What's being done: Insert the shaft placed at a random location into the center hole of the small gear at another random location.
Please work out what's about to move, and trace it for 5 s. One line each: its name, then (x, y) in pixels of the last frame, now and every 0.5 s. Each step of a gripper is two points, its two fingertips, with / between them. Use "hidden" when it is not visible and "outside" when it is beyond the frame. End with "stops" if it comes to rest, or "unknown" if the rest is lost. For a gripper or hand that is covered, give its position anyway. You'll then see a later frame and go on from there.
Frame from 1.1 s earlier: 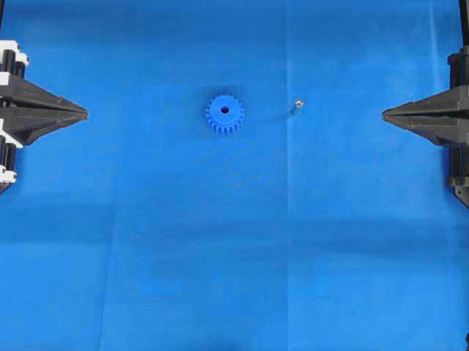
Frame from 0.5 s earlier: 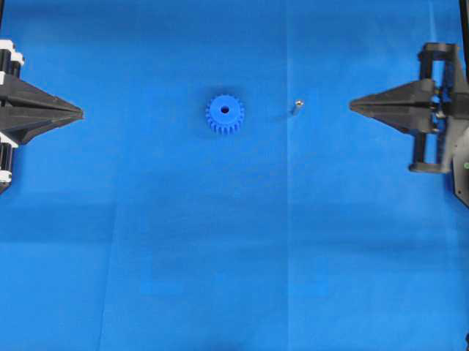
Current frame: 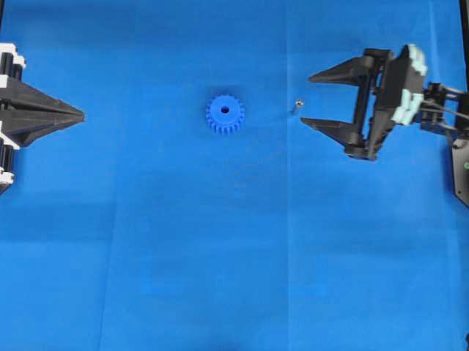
small metal shaft: (298, 107) (298, 107) (298, 104) (298, 100) (297, 97) (290, 95) (266, 98) (229, 100) (224, 102) stops
robot's right gripper: (298, 120)/(308, 83) (285, 118)/(298, 87) (289, 109)/(299, 89) (293, 103)/(295, 100) (291, 98)/(293, 94) (293, 99)/(295, 95) (256, 102)/(257, 98) (218, 102)/(219, 98) (216, 104)/(217, 99) stops

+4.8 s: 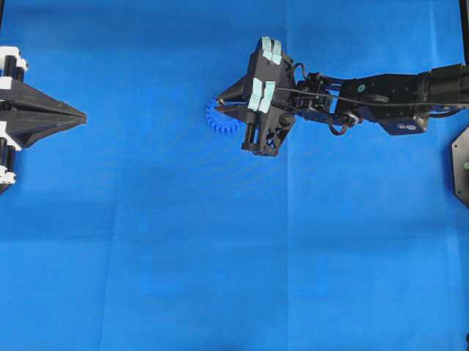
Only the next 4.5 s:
robot's right gripper: (213, 107)/(214, 103) (214, 101)/(215, 97) (214, 104)/(216, 100) (215, 108)/(216, 104) (216, 111)/(217, 107) (216, 112)/(218, 106) (211, 127)/(223, 90) (210, 123)/(222, 85) (211, 116)/(223, 77) (235, 120)/(247, 80)

